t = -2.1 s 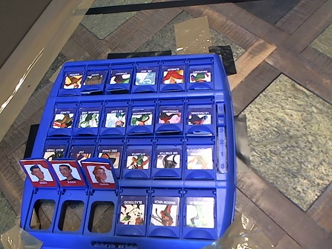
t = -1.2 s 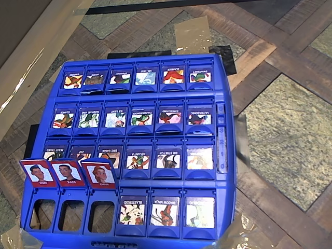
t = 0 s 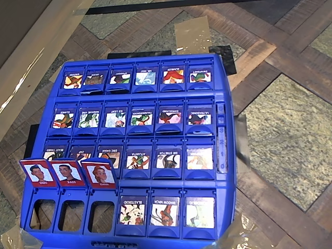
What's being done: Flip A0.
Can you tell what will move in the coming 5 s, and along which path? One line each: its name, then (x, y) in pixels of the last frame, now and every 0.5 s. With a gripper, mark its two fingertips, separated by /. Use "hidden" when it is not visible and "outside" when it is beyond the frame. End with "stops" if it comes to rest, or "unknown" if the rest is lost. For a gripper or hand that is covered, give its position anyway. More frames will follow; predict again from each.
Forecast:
blue flip tile with Enzo portrait card: (39, 174) (39, 174) (39, 174) (39, 174) (39, 174) (39, 174) (39, 174) (39, 174) (38, 176) (38, 185) (40, 211)
red robot gripper: outside outside outside outside outside outside (18, 104)/(19, 95) (45, 129)/(45, 121) (51, 156)/(52, 148) (39, 166)/(40, 159) (30, 191)/(30, 184)

